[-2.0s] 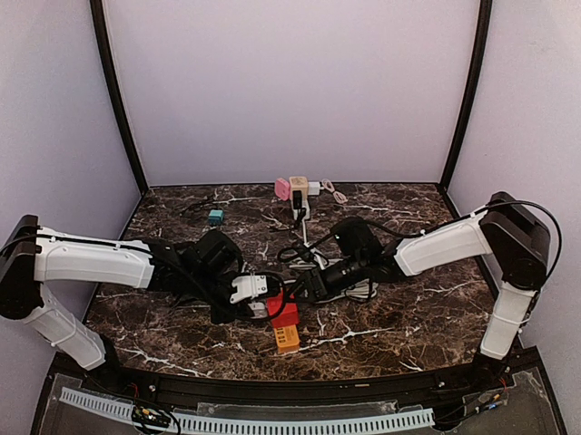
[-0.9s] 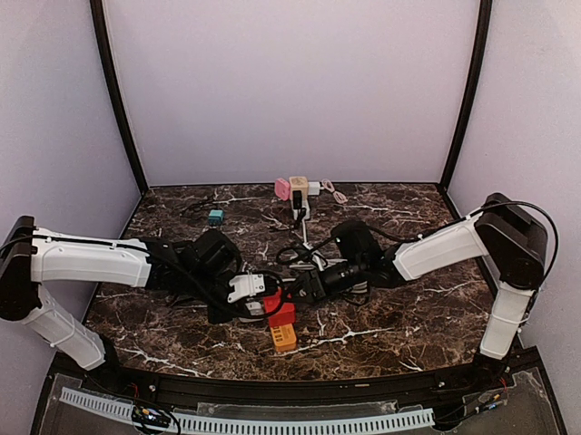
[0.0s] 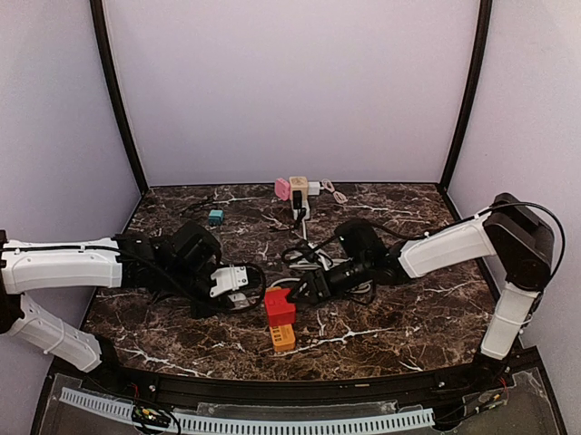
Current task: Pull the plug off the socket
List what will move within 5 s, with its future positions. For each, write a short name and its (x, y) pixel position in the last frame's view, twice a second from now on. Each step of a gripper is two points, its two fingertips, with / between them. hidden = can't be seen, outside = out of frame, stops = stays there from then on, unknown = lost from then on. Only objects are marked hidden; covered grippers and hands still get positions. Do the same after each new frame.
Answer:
white flat plug adapter: (237, 300) (238, 282) (234, 268) (248, 271) (261, 275) (269, 278) (270, 281) stops
robot's left gripper: (231, 300)/(232, 306) (230, 280)/(232, 286) (228, 266)/(229, 273) (242, 272)/(243, 278) (252, 268)/(252, 274) (264, 276)/(263, 281) (261, 272)/(261, 282) (259, 270)/(259, 282) (263, 278)/(262, 284) (258, 284)/(257, 290) (258, 281)/(258, 287)
robot's right gripper: (288, 299)/(299, 297) (285, 247)/(295, 247) (291, 259)/(292, 255) (281, 290)/(277, 279) (276, 292)/(273, 280) (271, 286)/(270, 277) (270, 285)/(270, 280) (274, 283)/(273, 278) (275, 284)/(274, 279) (296, 266)/(292, 247) (289, 265)/(291, 253)

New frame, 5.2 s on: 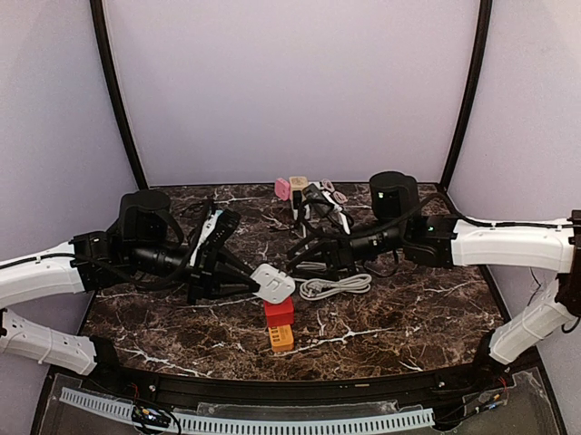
robot's right gripper: (287, 270)/(288, 257) (282, 274)/(281, 261) (278, 281)/(278, 268) (274, 277)/(277, 268) (272, 279)/(274, 272) (267, 282)/(269, 276) (270, 290)/(272, 281) (272, 284)/(273, 278) (274, 285)/(275, 276) (272, 282)/(272, 276) (271, 281)/(275, 271)

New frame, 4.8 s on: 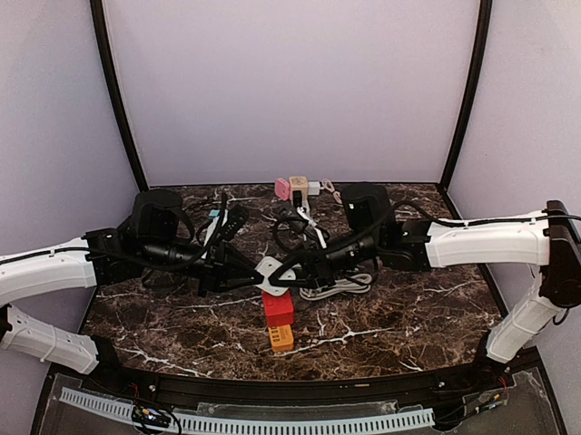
white flat plug adapter: (273, 275) (276, 269) (263, 242) (246, 210) (215, 202) (173, 214) (163, 218) (164, 223) (163, 223) (163, 223) hidden
robot's left gripper: (262, 275)/(262, 279) (263, 268)/(264, 273) (251, 243)/(253, 245) (251, 220)/(253, 219) (177, 185)/(179, 182) (157, 219)/(159, 215) (159, 221)/(161, 218) (157, 231)/(163, 211) (150, 212)/(168, 187) (190, 210)/(215, 211) (230, 245)/(241, 276)
robot's right gripper: (271, 279)/(272, 274) (285, 265)/(290, 253) (304, 245)/(309, 232) (301, 248)/(309, 239) (305, 249)/(313, 240) (308, 257)/(316, 247) (310, 256)/(319, 245) (310, 255)/(320, 245) (315, 266)/(326, 258) (324, 287)/(335, 280) (324, 285)/(334, 278)

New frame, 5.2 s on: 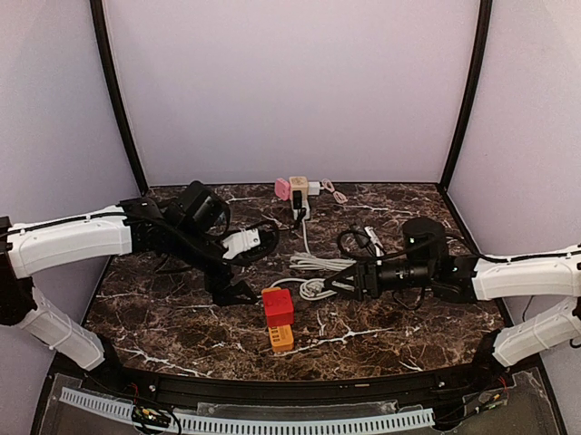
red cube plug: (278, 307) (278, 307) (278, 307) (280, 307) (283, 303) (285, 298) (282, 294) (282, 291) (281, 287) (278, 281) (280, 279)
orange power strip: (278, 319) (278, 319) (278, 319) (280, 319) (284, 317) (287, 314) (286, 310) (285, 308) (284, 306) (280, 302) (278, 303)
white coiled cord with plug: (334, 286) (334, 286) (334, 286) (334, 286) (334, 286) (334, 286) (333, 284) (329, 281) (325, 279) (320, 276) (320, 276)
robot's left gripper: (250, 266)/(256, 302) (263, 281)/(266, 318) (270, 290)/(274, 324) (273, 297)/(278, 317) (275, 294)/(282, 314) (275, 291)/(284, 309) (275, 287)/(285, 304) (273, 284)/(284, 301) (273, 282)/(284, 299) (268, 275)/(279, 292) (268, 281)/(279, 297)
robot's right gripper: (325, 284)/(335, 278) (329, 281)/(339, 274) (334, 283)/(345, 276) (327, 309)/(340, 298) (306, 329)/(324, 312) (291, 337)/(310, 317) (285, 336)/(304, 319) (286, 332)/(301, 319) (286, 331)/(301, 319) (281, 325)/(296, 314) (281, 329)/(296, 318)

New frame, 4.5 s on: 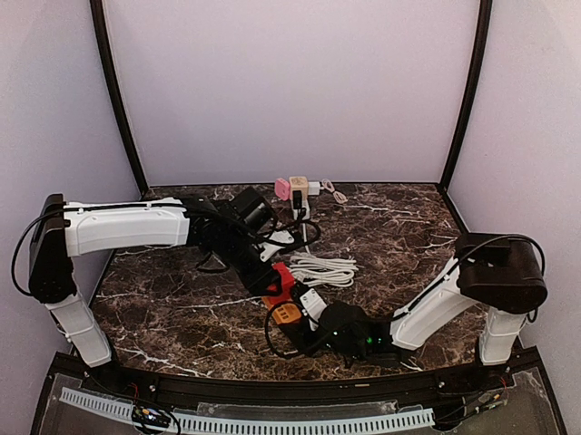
red cube plug: (278, 281) (280, 279) (283, 277) (263, 255) (211, 231) (182, 226) (175, 235) (170, 239) (167, 242) (164, 246) (163, 247)
orange power strip: (280, 302) (277, 304) (275, 305) (274, 305) (271, 308) stops
robot's left gripper: (268, 275)/(279, 292) (268, 281)/(280, 298) (272, 272)/(284, 288) (248, 249)/(262, 262) (191, 222)/(209, 226) (174, 230)/(191, 231) (169, 240)/(184, 234) (160, 243)/(173, 234) (156, 245)/(172, 235) (148, 248)/(168, 236) (136, 241)/(161, 228)
robot's right gripper: (281, 325)/(296, 314) (281, 330)/(295, 318) (281, 329)/(295, 318) (281, 333)/(305, 314) (297, 328)/(321, 307) (298, 331)/(322, 309) stops

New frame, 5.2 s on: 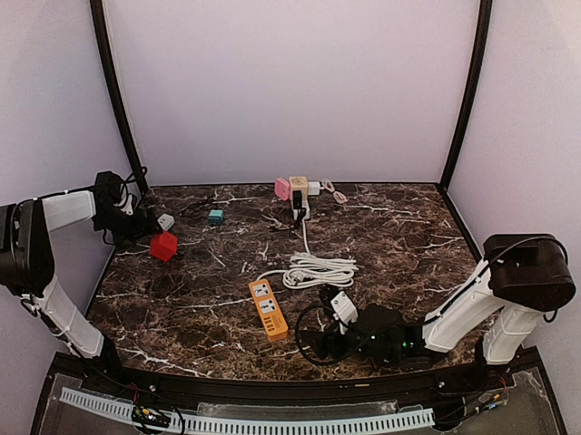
red cube plug: (163, 247) (162, 247) (153, 248) stops
orange power strip: (269, 310) (269, 310) (269, 310) (269, 310) (269, 309) (269, 308) (279, 304) (295, 298) (325, 284) (362, 258) (381, 262)
white coiled cord with plug: (318, 276) (318, 276) (318, 276) (318, 276) (318, 276) (318, 276) hidden hidden (370, 278) (397, 267) (416, 268)
white bundled cord: (323, 263) (323, 263) (323, 263) (323, 263) (323, 263) (323, 263) (326, 262) (330, 260) (353, 253) (385, 228) (385, 231)
thin pink cable: (334, 191) (334, 191) (334, 191) (334, 191) (334, 191) (334, 191) (334, 191) (334, 191) (333, 189) (325, 179) (325, 179)
robot's left gripper: (136, 243)/(162, 231) (136, 252)/(161, 240) (129, 254)/(155, 242) (141, 227)/(167, 215) (136, 216)/(162, 204) (136, 216)/(162, 205) (136, 218)/(162, 206) (137, 218)/(163, 205) (139, 218)/(164, 206) (157, 225)/(183, 215) (159, 225)/(184, 215)
robot's right gripper: (300, 332)/(323, 311) (299, 332)/(323, 310) (299, 332)/(323, 311) (261, 311)/(288, 290) (248, 319)/(274, 300) (258, 309)/(284, 296) (262, 307)/(287, 296) (266, 305)/(286, 296) (315, 283)/(332, 279) (353, 254)/(369, 253) (371, 259)/(387, 258)

